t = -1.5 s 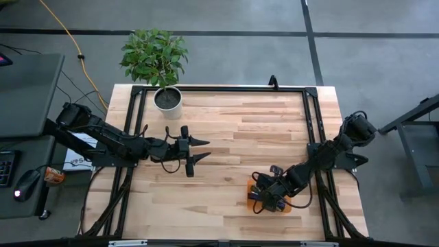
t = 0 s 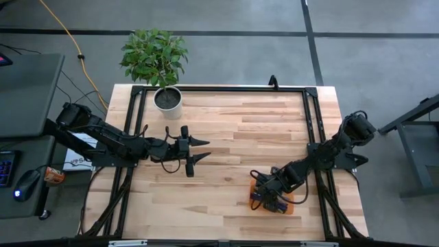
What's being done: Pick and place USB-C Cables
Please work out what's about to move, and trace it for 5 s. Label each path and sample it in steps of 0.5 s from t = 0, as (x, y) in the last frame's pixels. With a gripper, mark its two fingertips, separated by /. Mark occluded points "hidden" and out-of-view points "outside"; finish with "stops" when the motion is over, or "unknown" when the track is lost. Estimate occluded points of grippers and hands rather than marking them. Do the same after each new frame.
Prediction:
robot's left gripper: (210, 144)/(211, 153) (210, 144)/(211, 153) (210, 144)/(211, 153) (209, 140)/(211, 149) (191, 118)/(191, 118) (180, 131)/(180, 131) (177, 134)/(177, 134) (173, 138)/(173, 138) (174, 134)/(174, 134) stops
robot's right gripper: (265, 200)/(267, 190) (265, 200)/(267, 189) (264, 179)/(266, 167) (270, 165)/(272, 153) (271, 163)/(273, 151) (270, 162)/(273, 150) (271, 161)/(274, 149) (270, 158)/(274, 146) (275, 149)/(276, 146) (278, 143)/(278, 143) (283, 137)/(283, 137)

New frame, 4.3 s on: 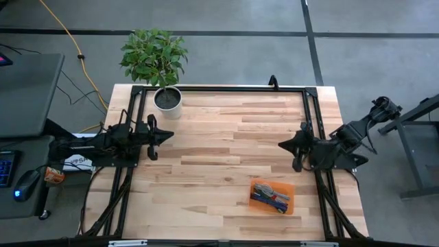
robot's right gripper: (278, 144)/(278, 144) (283, 134)/(283, 134) (277, 138)/(277, 138) (274, 144)/(274, 144) (273, 146)/(273, 146) (273, 146)/(273, 146) (276, 142)/(276, 142) stops

